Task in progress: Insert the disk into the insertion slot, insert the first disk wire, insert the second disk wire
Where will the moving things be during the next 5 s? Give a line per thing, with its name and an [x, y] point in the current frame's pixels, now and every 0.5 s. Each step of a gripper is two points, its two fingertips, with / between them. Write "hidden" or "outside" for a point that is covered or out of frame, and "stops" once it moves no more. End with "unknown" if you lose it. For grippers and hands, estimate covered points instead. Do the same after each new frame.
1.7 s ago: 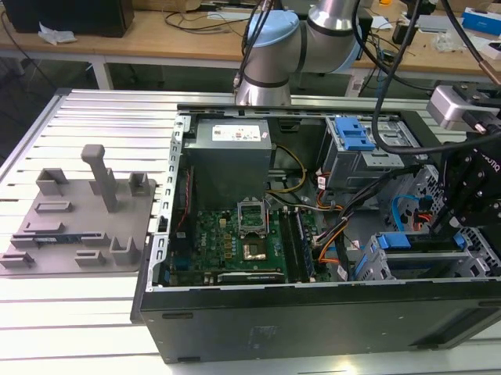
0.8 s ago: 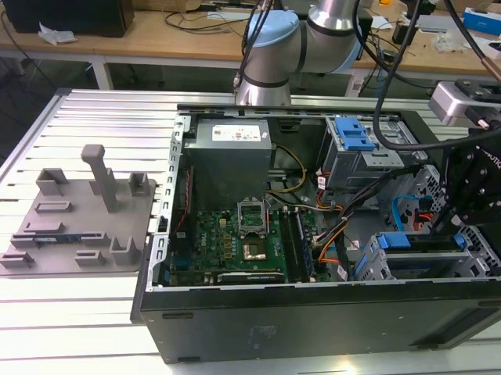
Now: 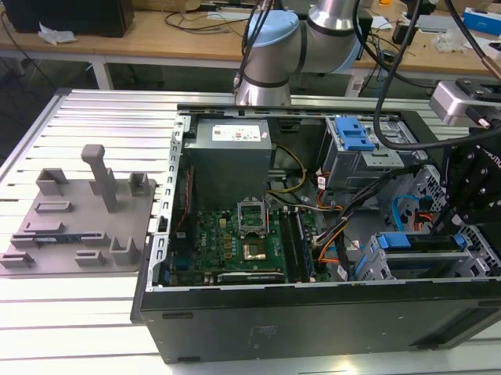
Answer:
gripper: [446, 225]/[448, 229] [446, 226]/[449, 230] [446, 226]/[449, 230] [446, 226]/[448, 230] [446, 226]/[448, 230] [446, 226]/[448, 230] [445, 228]/[447, 232] [444, 229]/[446, 233] [443, 230]/[446, 234] [443, 231]/[446, 236] [442, 223]/[452, 239]

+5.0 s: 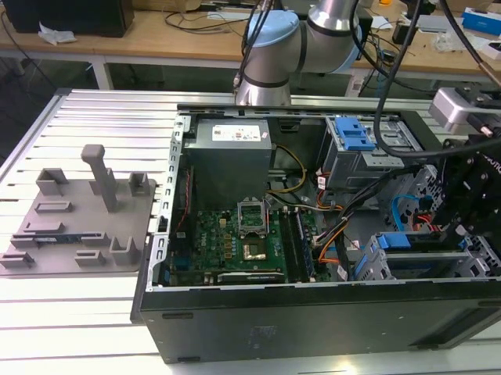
gripper: [442, 223]/[452, 239] [454, 208]/[466, 225] [463, 196]/[476, 213] [464, 196]/[476, 213] [464, 196]/[476, 213] [464, 196]/[477, 213] [463, 195]/[476, 211] [459, 186]/[473, 199] [437, 186]/[449, 197] [427, 189]/[438, 200] [427, 192]/[438, 203]

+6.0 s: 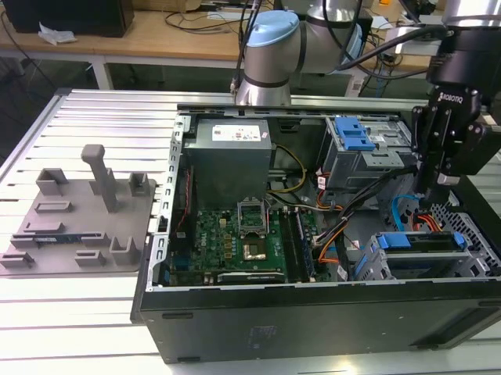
gripper: [426, 191]/[438, 200] [426, 192]/[438, 201] [423, 193]/[434, 202] [422, 194]/[433, 203] [423, 195]/[434, 204] [423, 196]/[434, 205] [426, 200]/[430, 204] [426, 202]/[429, 204] stops

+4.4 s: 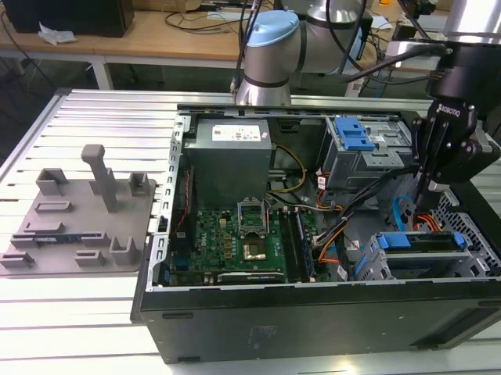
gripper: [425, 203]/[427, 205] [424, 203]/[426, 206] [423, 200]/[425, 203] [422, 200]/[424, 203] [426, 207]/[428, 211] [430, 215]/[431, 218] [430, 216]/[432, 220] [431, 220]/[433, 224] stops

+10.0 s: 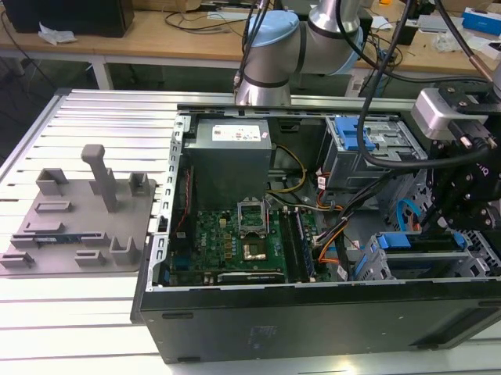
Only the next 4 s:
gripper: [432, 225]/[434, 229] [432, 225]/[434, 229] [431, 226]/[433, 230] [430, 228]/[432, 232] [429, 229]/[431, 233] [427, 230]/[430, 236] [431, 221]/[436, 231] [443, 208]/[445, 211] [445, 209]/[445, 209]

